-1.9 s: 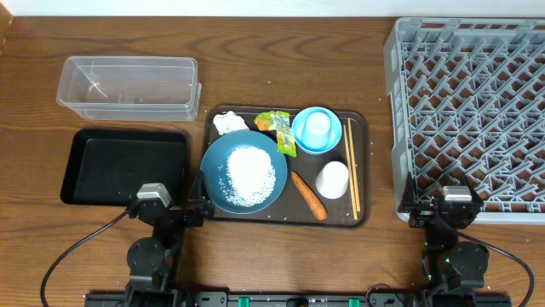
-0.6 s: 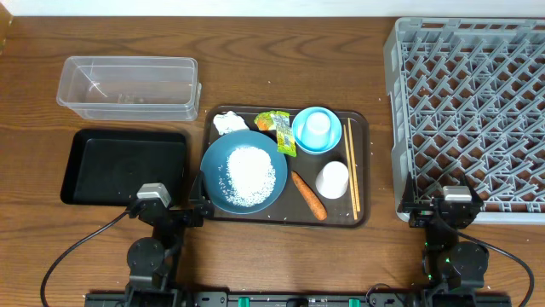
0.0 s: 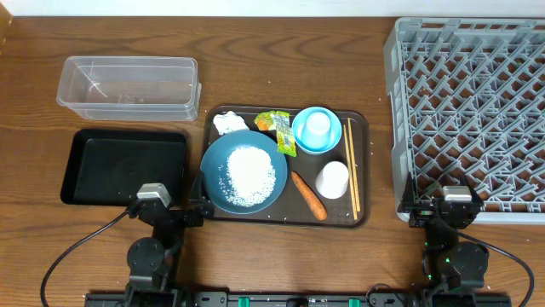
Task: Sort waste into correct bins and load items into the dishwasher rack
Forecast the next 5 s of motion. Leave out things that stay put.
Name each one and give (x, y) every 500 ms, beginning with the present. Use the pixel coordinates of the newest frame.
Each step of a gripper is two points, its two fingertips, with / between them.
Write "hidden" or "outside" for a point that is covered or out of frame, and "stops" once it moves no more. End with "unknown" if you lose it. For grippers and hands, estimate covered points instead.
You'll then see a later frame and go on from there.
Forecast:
robot's left gripper: (163, 174)/(203, 173) (163, 174)/(203, 173) (163, 174)/(203, 173) (163, 174)/(203, 173) (161, 174)/(201, 171) (203, 177)/(232, 186) (237, 201)/(254, 218) (199, 209)/(233, 210) (202, 208)/(236, 207) (226, 184)/(267, 187) (250, 186)/(290, 194)

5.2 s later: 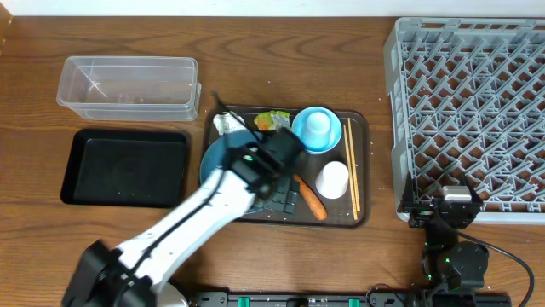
dark blue plate: (244, 171) (244, 171) (244, 171) (244, 171) (244, 171) (244, 171) (244, 171) (243, 171) (240, 174) (236, 175) (231, 170)
pile of white rice: hidden (250, 176) (250, 176) (250, 176) (250, 176) (250, 176) (250, 176) (250, 176) (245, 177) (240, 177) (235, 171)
robot's left gripper: (251, 188)/(291, 199) (260, 187)/(297, 199) (261, 188)/(292, 199) (266, 186)/(294, 195) (264, 189)/(291, 197) (265, 190)/(288, 197) (264, 193)/(286, 199) (270, 192)/(285, 197) (274, 193)/(280, 195) (277, 189)/(278, 189) (276, 184)/(277, 184)

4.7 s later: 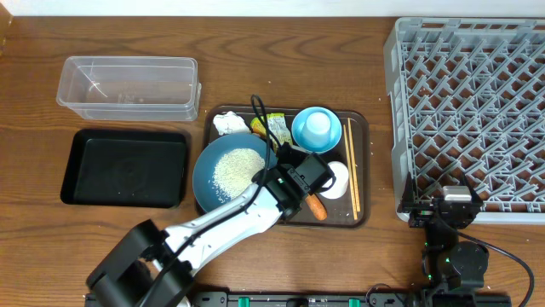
dark blue plate: (236, 174) (227, 167) (188, 149) (153, 133) (128, 125) (120, 128) (114, 129) (109, 135) (104, 139) (102, 145) (100, 144)
pile of white rice: (239, 177) (232, 168) (188, 156) (162, 148) (134, 148) (126, 157) (117, 169) (114, 176) stops
robot's left gripper: (280, 185)/(281, 185) (272, 178)/(273, 178) (232, 147)/(233, 147) (198, 121)/(199, 121) (163, 104)/(164, 103) (140, 100)/(141, 100) (119, 105)/(119, 104) (104, 107)/(104, 106) (86, 117)/(86, 116) (85, 115)/(85, 115) (80, 118)/(80, 118)

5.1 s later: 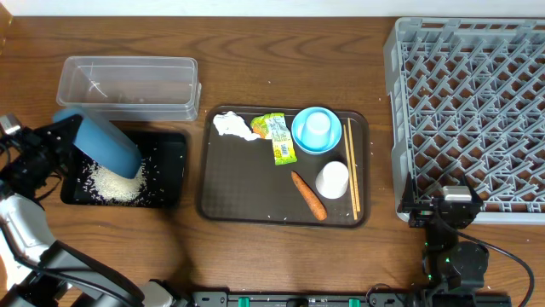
dark blue plate: (100, 142) (98, 141) (99, 126) (159, 108) (182, 143) (224, 163) (245, 172) (243, 174) (238, 177) stops
robot's left gripper: (80, 118)/(80, 117) (81, 117)/(80, 117) (89, 107)/(88, 106) (165, 117)/(165, 117) (195, 127)/(195, 127) (268, 162)/(269, 162) (291, 179)/(292, 180) (284, 180)/(288, 181) (272, 186)/(285, 189) (246, 182)/(289, 189) (197, 193)/(241, 179)

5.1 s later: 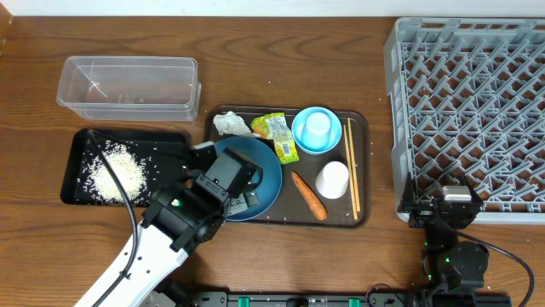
orange carrot: (309, 196) (309, 196) (309, 196) (309, 196) (309, 196) (309, 196) (308, 198) (306, 198) (287, 192) (240, 177) (192, 161)
robot's left gripper: (206, 199)/(250, 185) (273, 214)/(313, 197) (299, 222)/(331, 201) (297, 212)/(324, 192) (297, 207)/(322, 188) (301, 206)/(319, 193) (301, 202)/(316, 191) (304, 199)/(314, 192) (305, 199)/(312, 194) (299, 186)/(306, 181) (189, 157)/(193, 148)

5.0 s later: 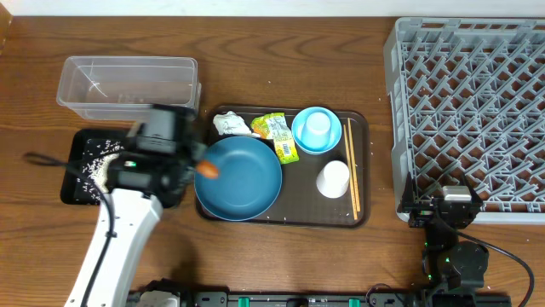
orange carrot: (192, 161) (144, 168) (126, 179) hidden hidden hidden hidden hidden hidden hidden hidden
robot's left gripper: (189, 157)/(193, 148) (132, 166)/(135, 156) (119, 178)/(124, 165) (123, 177)/(129, 161) (166, 189)/(184, 157) (156, 205)/(182, 168) stops
robot's right gripper: (409, 174)/(459, 174) (409, 173)/(459, 174) (409, 173)/(459, 174) (409, 174)/(459, 174) (409, 174)/(459, 174) (409, 173)/(459, 174) (402, 174)/(450, 172) (347, 223)/(360, 203) (345, 229)/(355, 210) (352, 220)/(366, 203) (370, 178)/(403, 179)

